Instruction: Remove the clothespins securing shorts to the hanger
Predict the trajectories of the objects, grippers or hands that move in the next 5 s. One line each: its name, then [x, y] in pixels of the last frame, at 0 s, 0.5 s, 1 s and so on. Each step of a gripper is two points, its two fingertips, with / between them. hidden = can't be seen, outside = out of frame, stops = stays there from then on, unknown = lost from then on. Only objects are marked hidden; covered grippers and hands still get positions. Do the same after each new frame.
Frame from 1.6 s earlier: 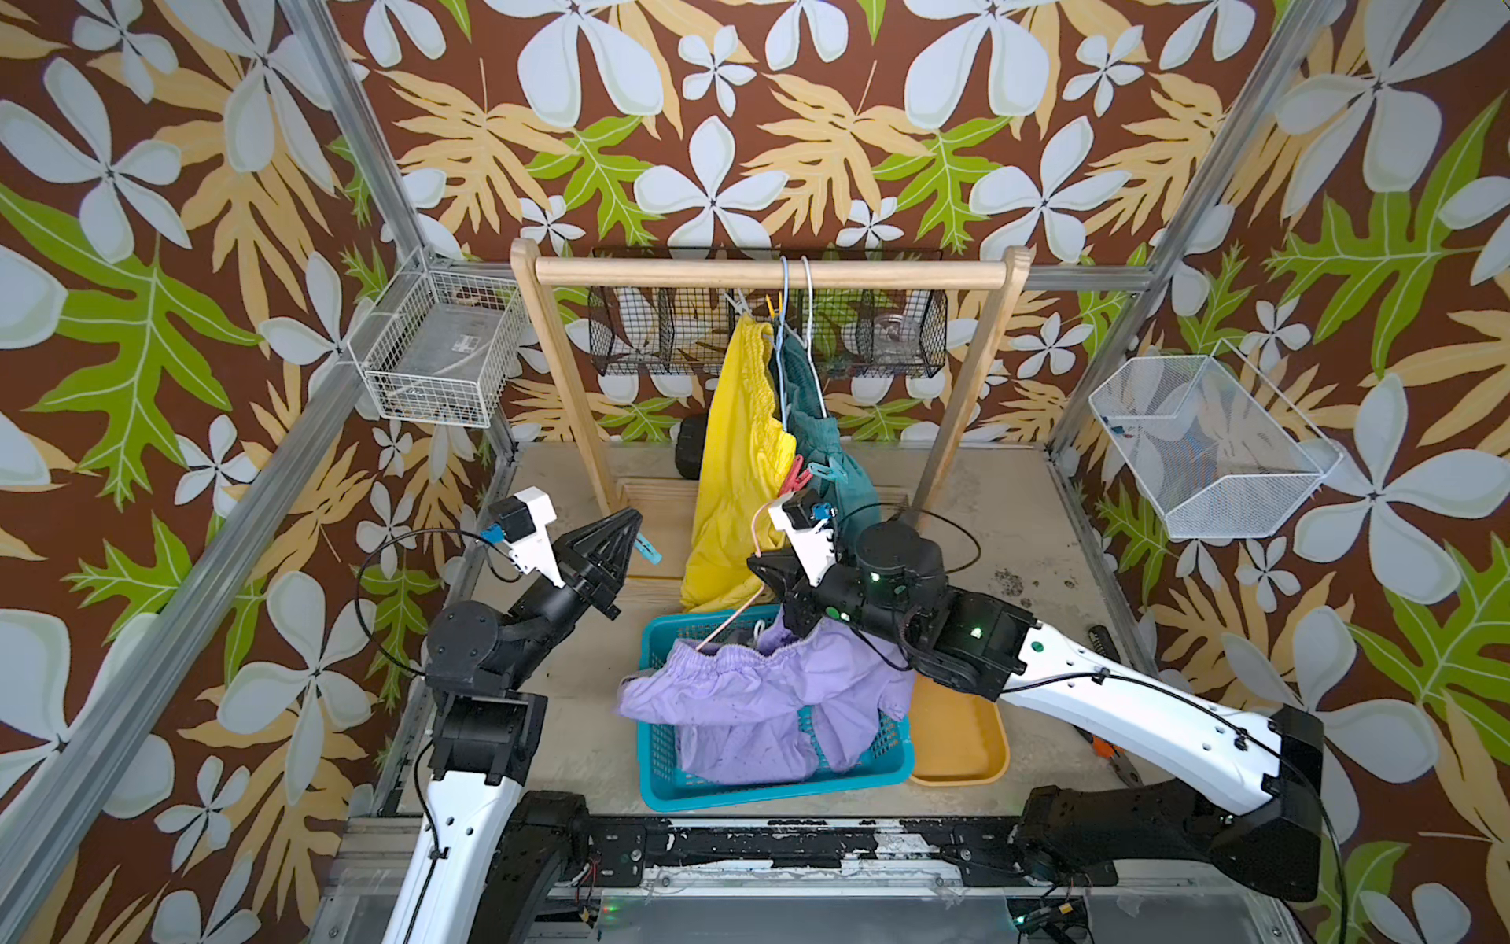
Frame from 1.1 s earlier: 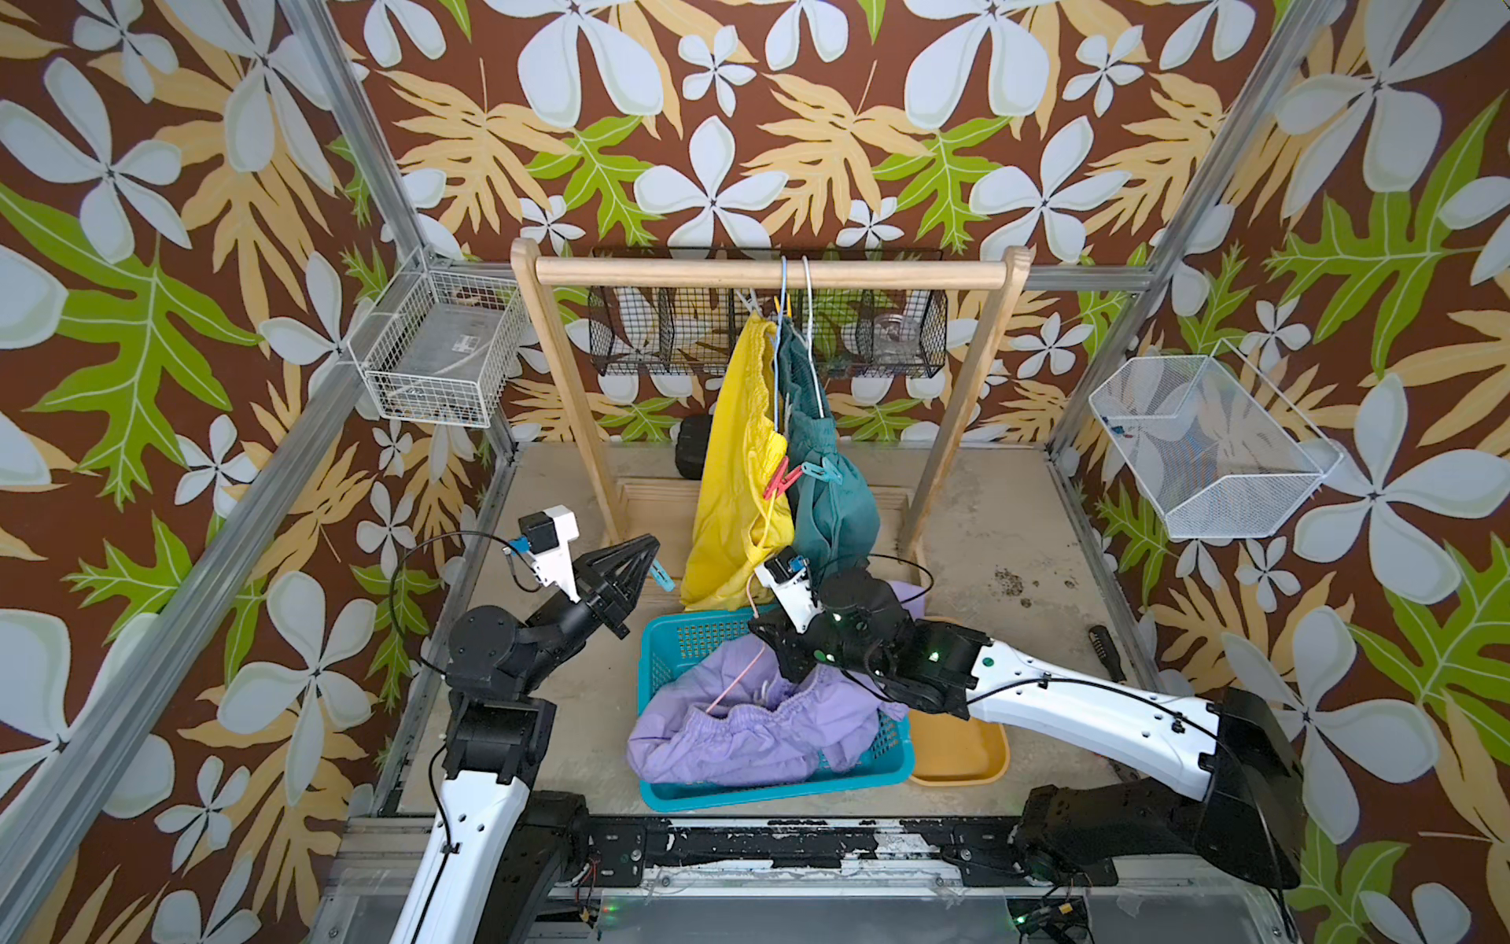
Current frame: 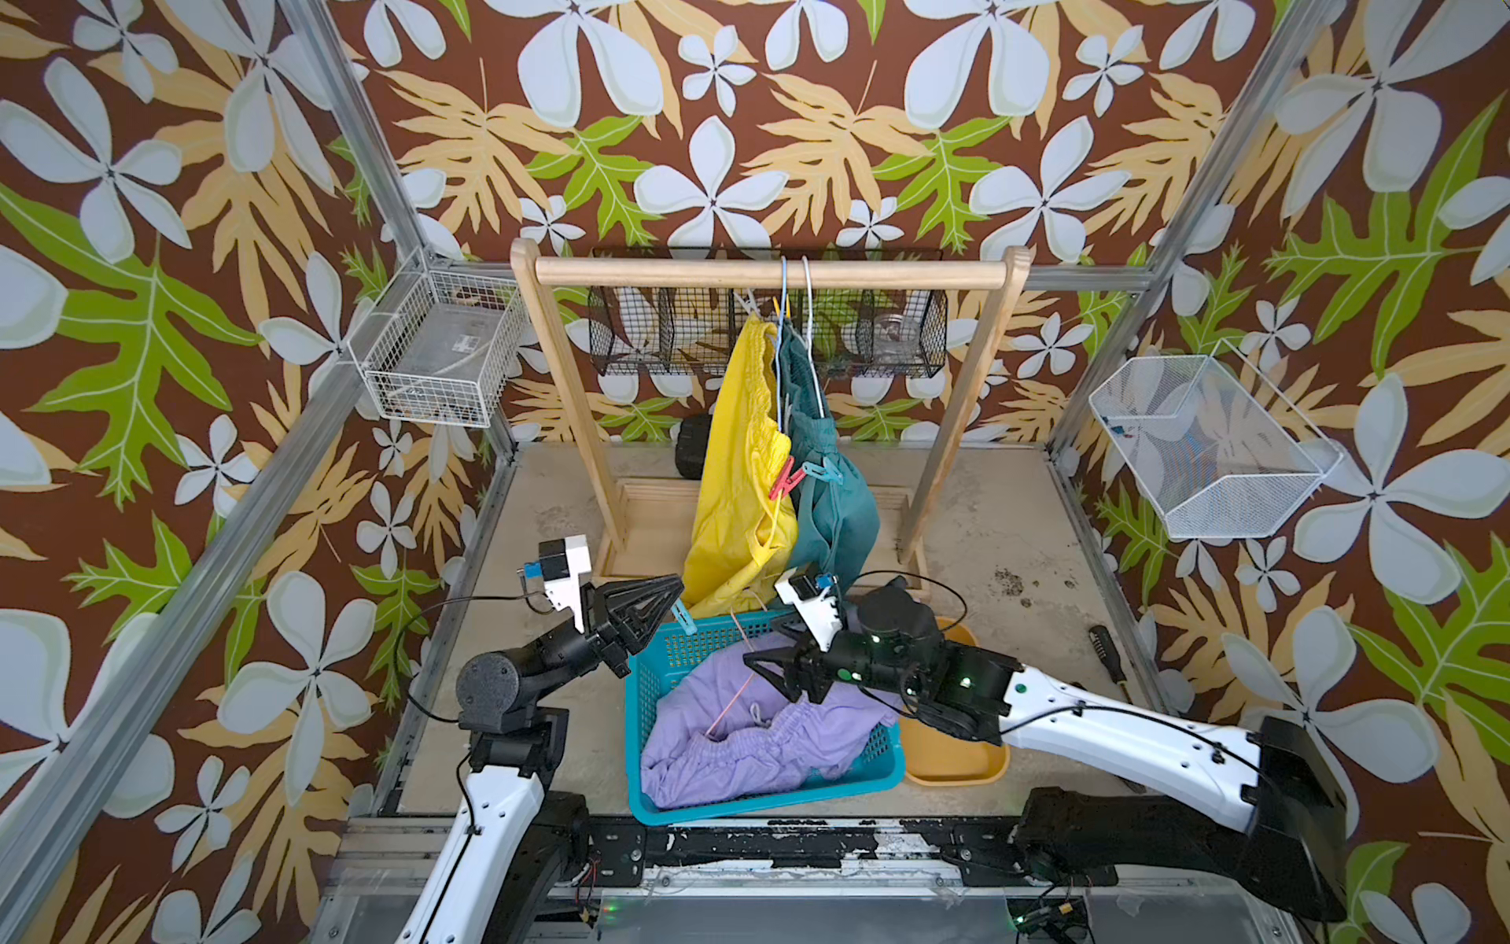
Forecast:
blue clothespin: [682, 616] [725, 639] [765, 655] [782, 652] [782, 641] [804, 620] [867, 607] [937, 621] [933, 650] hidden [911, 706]
robot's left gripper: [677, 578]/[679, 582] [720, 608]/[720, 613] [773, 621]/[772, 627] [791, 621]/[791, 627] [788, 619]/[788, 625] [781, 582]/[786, 652] [704, 553]/[748, 598] [705, 583]/[754, 607] [709, 606]/[750, 619] [707, 628]/[744, 631] [718, 633]/[744, 632]
robot's right gripper: [746, 658]/[771, 625] [785, 671]/[794, 632] [793, 685]/[796, 642] [783, 678]/[786, 634] [770, 658]/[772, 634] [776, 641]/[778, 629] [861, 613]/[871, 607] [932, 626]/[945, 624] [928, 647]/[940, 646] [912, 683]/[931, 683] [912, 666]/[936, 666]

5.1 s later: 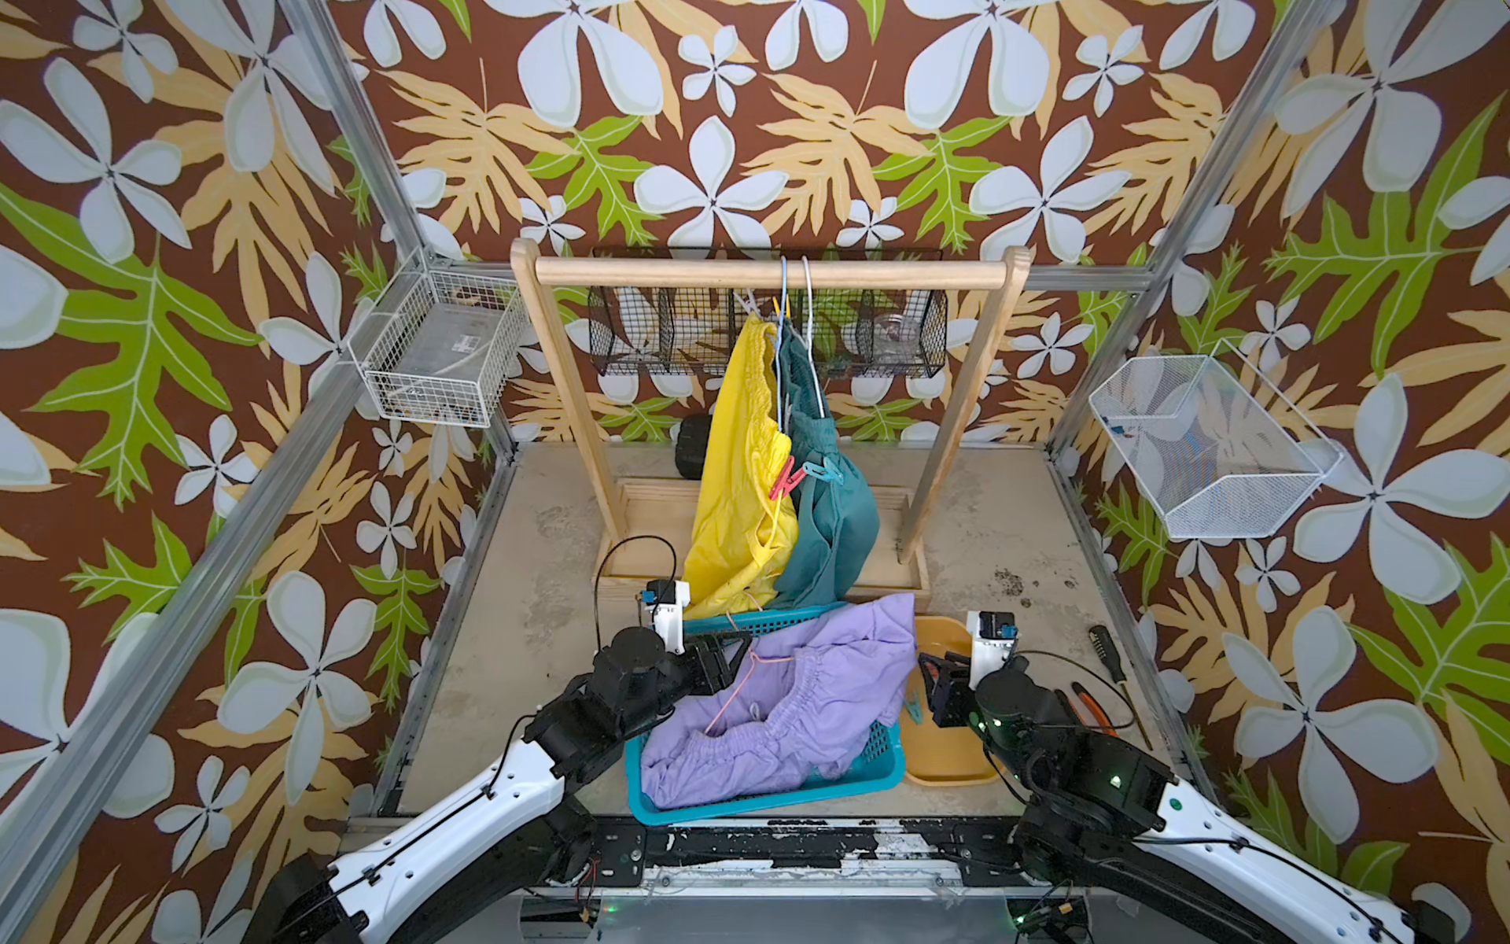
purple shorts: [776, 706] [776, 706] [776, 706] [776, 704] [777, 695] [776, 686] [768, 683] stops
pink wire hanger: [767, 675] [767, 675] [767, 675] [764, 669] [757, 638] [752, 602] [751, 597] stops
robot's left gripper: [722, 638]/[749, 636] [743, 652]/[768, 645] [732, 651]/[758, 641] [745, 645]/[760, 639] [745, 604]/[748, 603] [738, 543]/[742, 544] stops
robot's right gripper: [920, 657]/[944, 657] [908, 638]/[933, 634] [898, 640]/[923, 634] [903, 641]/[928, 635] [900, 638]/[923, 629] [902, 616]/[927, 597] [891, 600]/[914, 572] [825, 635]/[854, 604] [803, 627]/[838, 605] [773, 621]/[812, 599] [823, 573]/[826, 572]

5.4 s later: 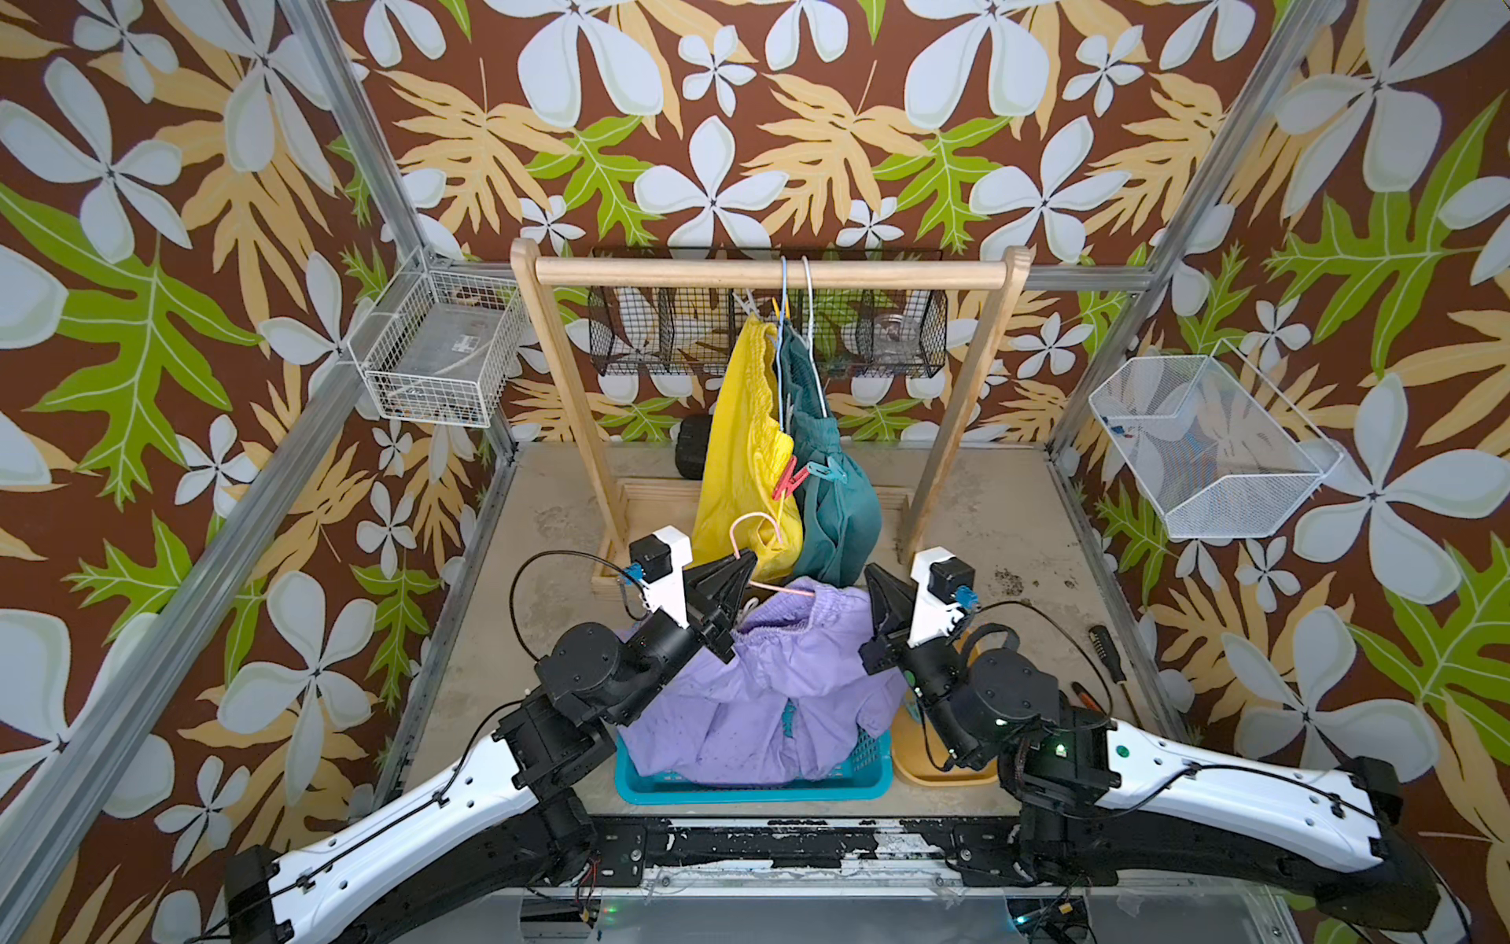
robot's left gripper: [748, 552]/[752, 554] [752, 551]/[756, 554] [754, 552]/[758, 554] [761, 560]/[765, 563] [768, 570]/[771, 573] [771, 572]/[774, 576] [766, 576]/[769, 580] [759, 577]/[763, 581] [726, 555]/[730, 558] [752, 556]/[756, 559] [784, 575]/[787, 579]
robot's right gripper: [866, 567]/[869, 567] [787, 616]/[813, 595] [789, 599]/[816, 587] [879, 566]/[882, 565] [866, 576]/[888, 568] [843, 598]/[864, 585] [852, 601]/[855, 599] [877, 613]/[879, 612] [895, 641]/[897, 640] [924, 626]/[947, 617] [883, 636]/[908, 602]

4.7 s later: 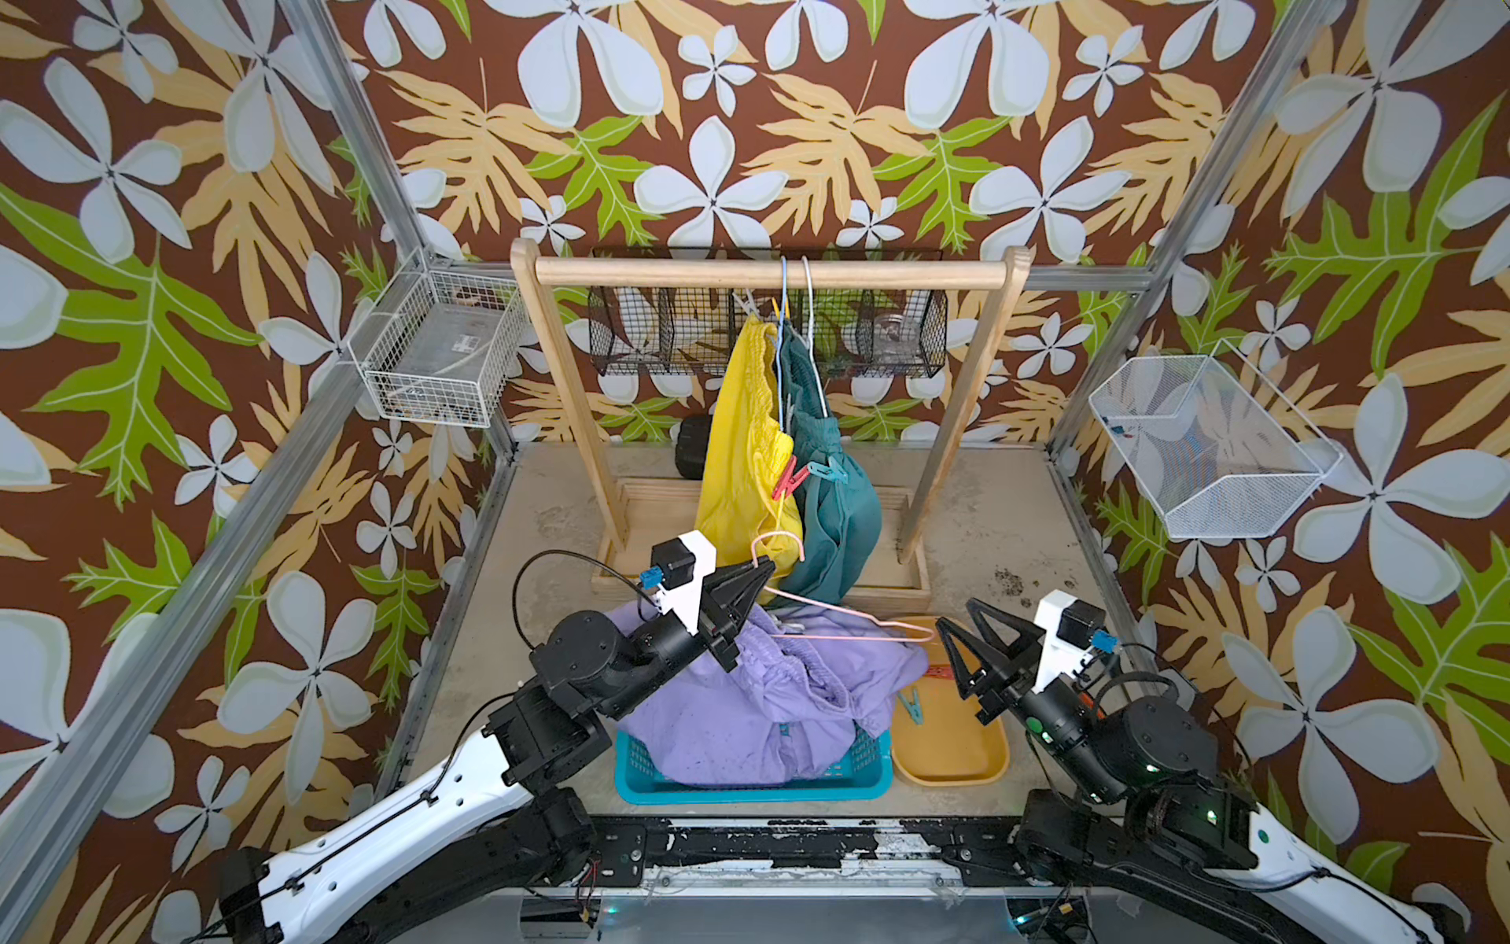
purple shorts: [762, 691] [757, 694] [757, 694] [757, 694] [757, 694] [751, 682] [747, 677] [745, 675] [753, 673] [736, 670] [696, 673]
pink wire hanger: [769, 604] [774, 632] [774, 635] [776, 637] [781, 651] [787, 632] [773, 623] [777, 625] [807, 635] [892, 640] [814, 656]
robot's left gripper: [767, 560]/[770, 563] [789, 583]/[792, 587] [791, 589]/[794, 593] [790, 590]/[792, 595] [749, 547]/[801, 609] [653, 559]/[715, 593] [683, 592]/[735, 621] [713, 590]/[748, 603] [698, 583]/[702, 584] [627, 576]/[631, 576] [594, 572]/[597, 573]
robot's right gripper: [936, 620]/[963, 603] [858, 636]/[881, 596] [817, 654]/[832, 609] [826, 664]/[831, 646] [832, 674]/[833, 670] [834, 656]/[835, 653] [816, 644]/[817, 641] [812, 648]/[814, 644] [840, 662]/[841, 658] [947, 670]/[948, 667] [868, 688]/[870, 685]

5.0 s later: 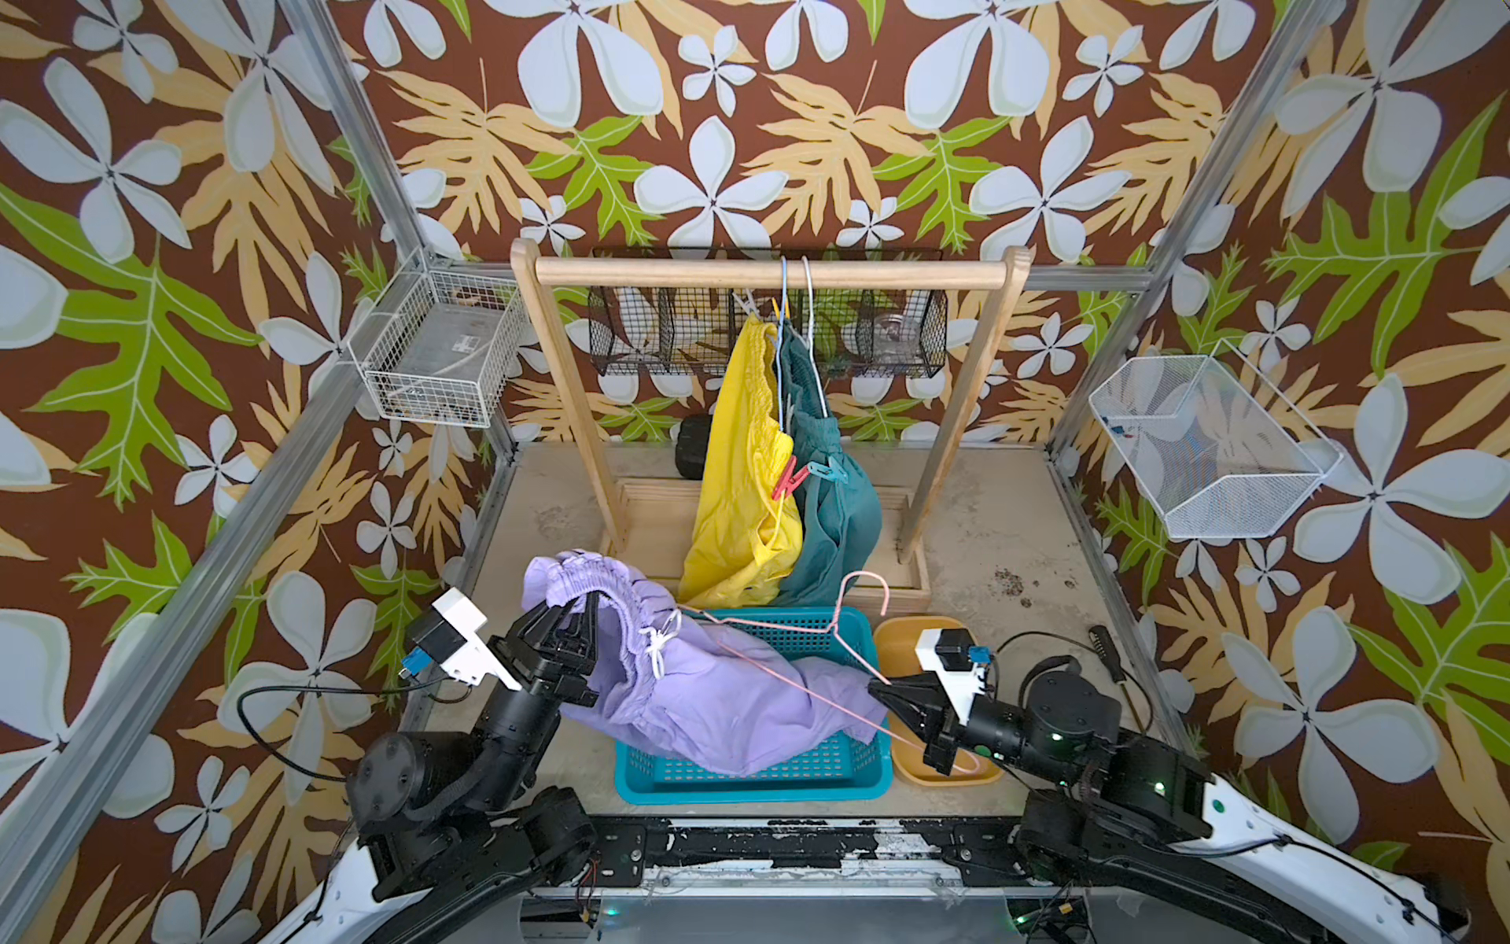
purple shorts: [696, 673] [710, 691] [724, 703] stops
pink wire hanger: [814, 656] [864, 609] [856, 590] [807, 573] [786, 553] [778, 548] [781, 590] [781, 636] [781, 668] [782, 669] [765, 648]
robot's left gripper: [594, 572]/[597, 573] [693, 588]/[696, 590] [728, 646]/[731, 647] [757, 691]/[760, 692] [736, 651]/[780, 671] [700, 594]/[747, 648] [682, 596]/[734, 671] [700, 631]/[734, 710] [717, 650]/[741, 719] [722, 665]/[736, 703] [719, 675]/[720, 679]
robot's right gripper: [868, 688]/[870, 685] [913, 646]/[915, 644] [904, 625]/[906, 622] [853, 603]/[855, 600] [828, 585]/[829, 583] [834, 559]/[835, 556] [836, 611]/[837, 607] [838, 636]/[837, 632] [834, 662]/[833, 658] [835, 664]/[834, 660] [843, 698]/[836, 612]

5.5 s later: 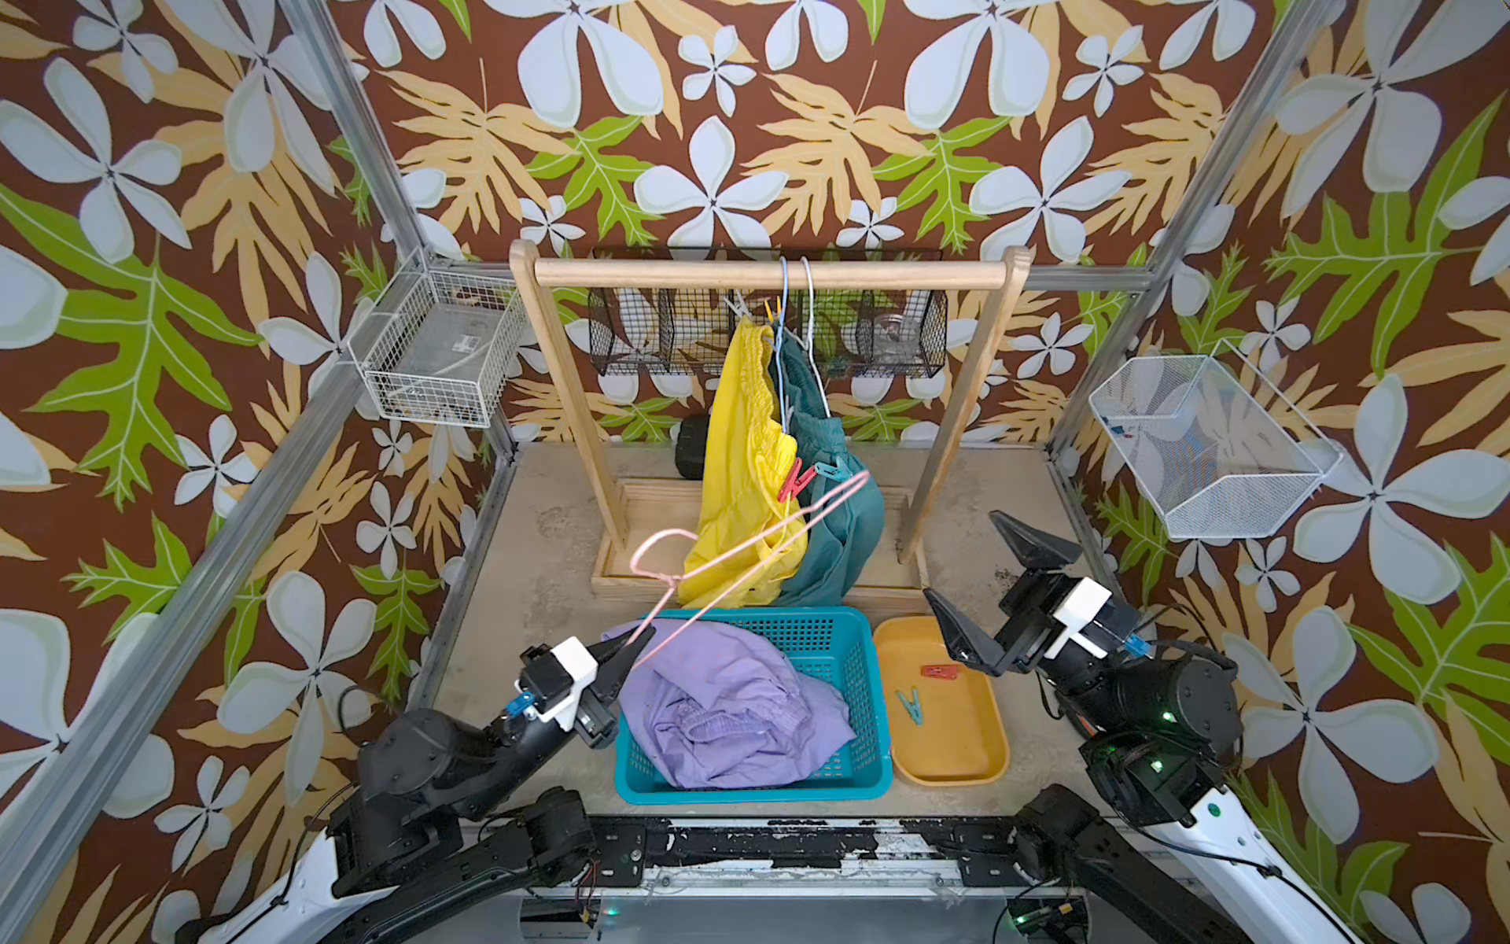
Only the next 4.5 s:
pink wire hanger: [708, 573] [588, 441] [646, 406] [652, 362] [658, 343] [663, 365] [659, 389] stops
robot's left gripper: [654, 625]/[657, 628] [574, 532]/[578, 533] [629, 485]/[633, 486] [657, 420]/[661, 421] [644, 356]/[648, 357] [640, 402]/[644, 403] [577, 416]/[658, 423] [547, 441]/[634, 452] [598, 471]/[667, 493] [685, 488]/[746, 522]
robot's right gripper: [927, 587]/[988, 515] [892, 579]/[939, 518] [886, 604]/[928, 553] [887, 610]/[930, 567] [884, 612]/[928, 571] [881, 609]/[926, 569] [887, 612]/[932, 573] [887, 608]/[936, 577] [877, 610]/[917, 574] [880, 610]/[916, 571]

